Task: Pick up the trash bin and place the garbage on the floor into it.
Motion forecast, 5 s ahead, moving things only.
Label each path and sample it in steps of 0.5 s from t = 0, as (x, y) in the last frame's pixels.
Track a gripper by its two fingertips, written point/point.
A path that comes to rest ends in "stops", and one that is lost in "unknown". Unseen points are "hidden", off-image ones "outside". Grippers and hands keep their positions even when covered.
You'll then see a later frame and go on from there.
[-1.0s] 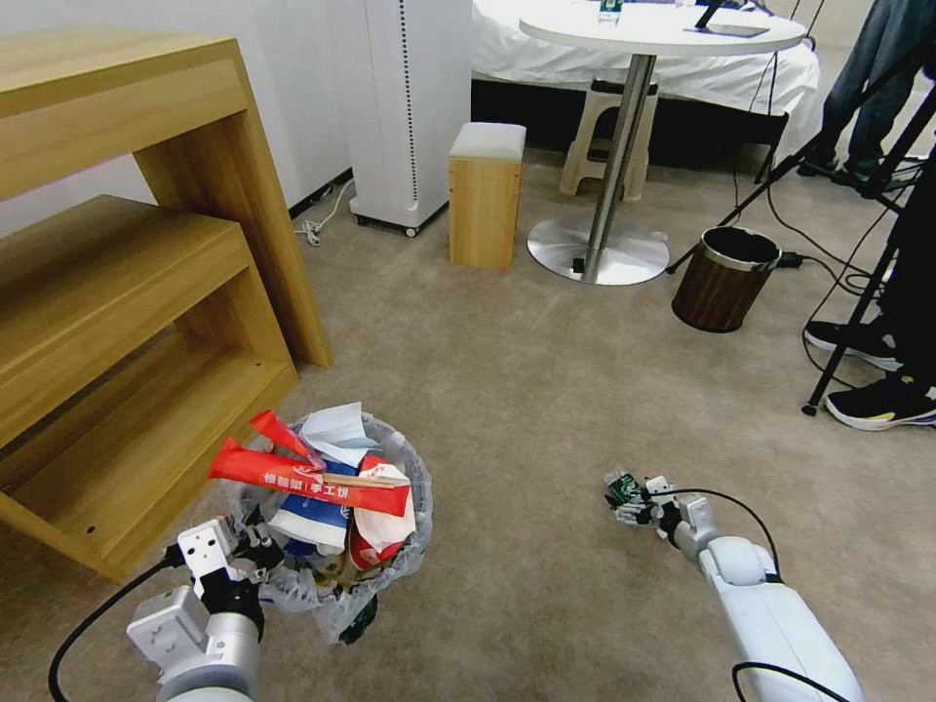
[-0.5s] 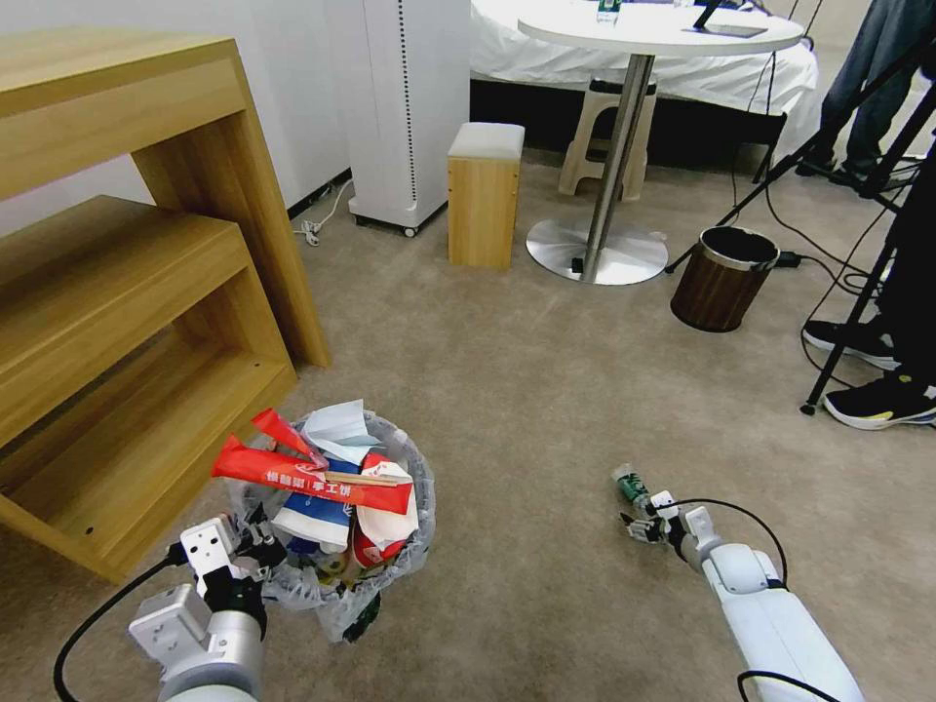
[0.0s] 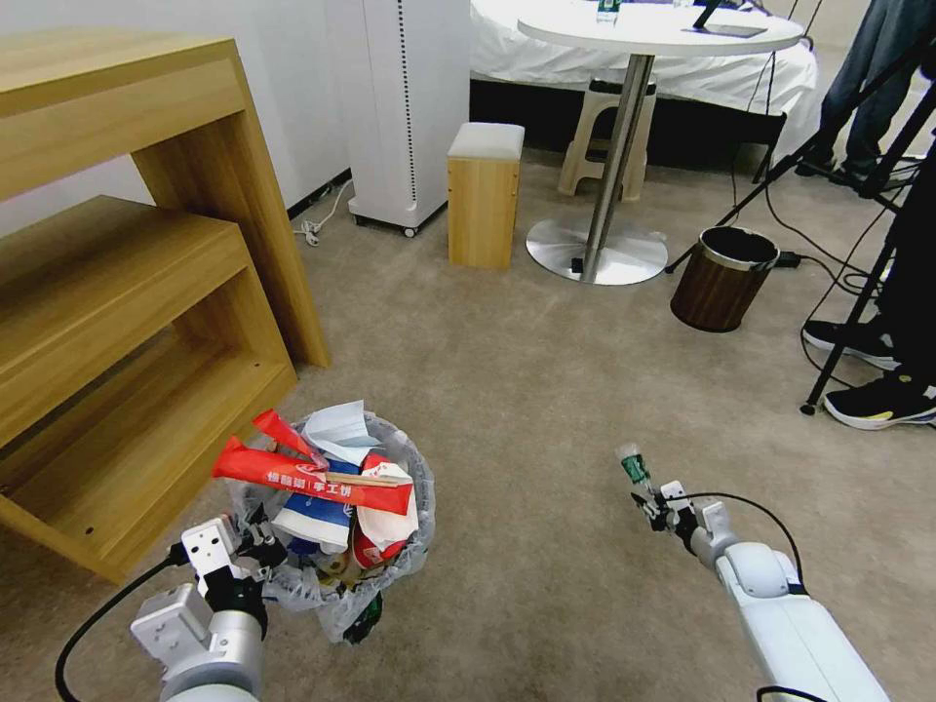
trash bin with plastic liner: (336, 516) (360, 548) (380, 572) (406, 617) (420, 622) (414, 619) (410, 620) (409, 620) (411, 613) (411, 599) (409, 596)
plastic bottle with green label: (636, 471) (546, 352) (407, 433) (381, 476) (361, 551) (371, 585) (420, 573) (438, 562) (405, 567) (383, 575) (379, 572)
robot's left gripper: (260, 506)/(260, 506) (293, 535)/(293, 534) (313, 553)/(313, 553) (330, 600)/(331, 600) (354, 607)/(355, 607) (346, 599)/(347, 599) (333, 595)/(333, 595) (337, 604)/(337, 603) (339, 602)/(339, 602) (345, 582)/(345, 582) (343, 574)/(345, 573)
robot's right gripper: (646, 488)/(635, 492) (528, 369)/(524, 374) (402, 466)/(399, 474) (384, 495)/(381, 503) (362, 586)/(360, 596) (386, 603)/(381, 650) (433, 567)/(430, 666) (428, 527)/(413, 608) (424, 484)/(401, 554) (512, 385)/(483, 446) (526, 383)/(498, 448)

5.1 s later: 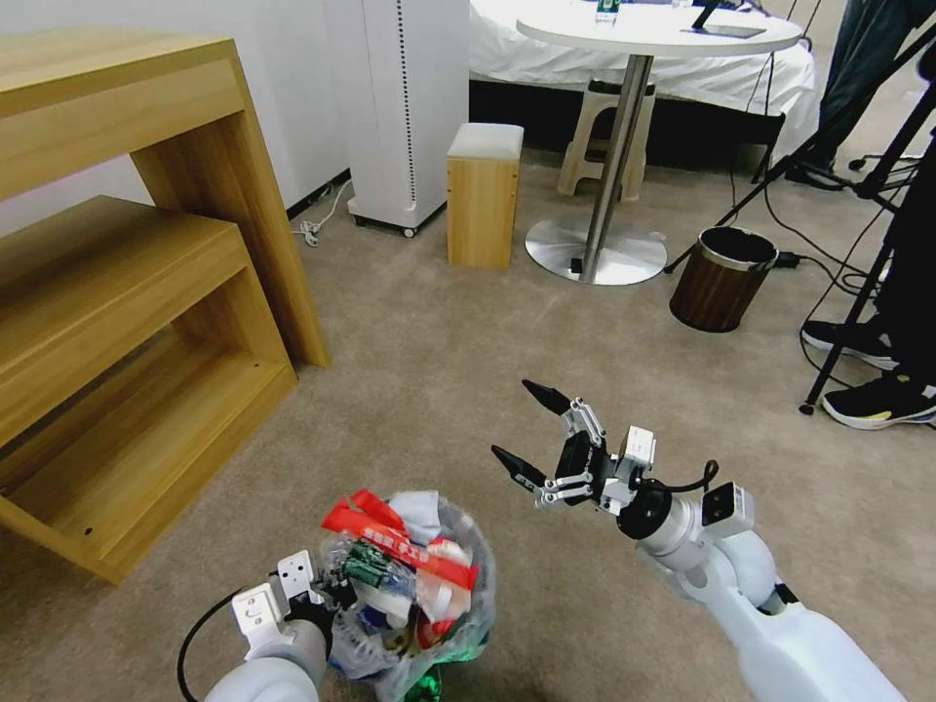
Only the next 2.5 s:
plastic bottle with green label: (379, 570) (363, 565) (357, 569) stops
robot's left gripper: (339, 573)/(346, 570) (250, 551)/(300, 535) (159, 450)/(250, 437) (170, 415)/(267, 412) stops
robot's right gripper: (526, 386)/(497, 452) (540, 385)/(508, 442) (638, 352)/(577, 391) (872, 376)/(775, 376) (896, 402)/(797, 394) (892, 401)/(794, 393)

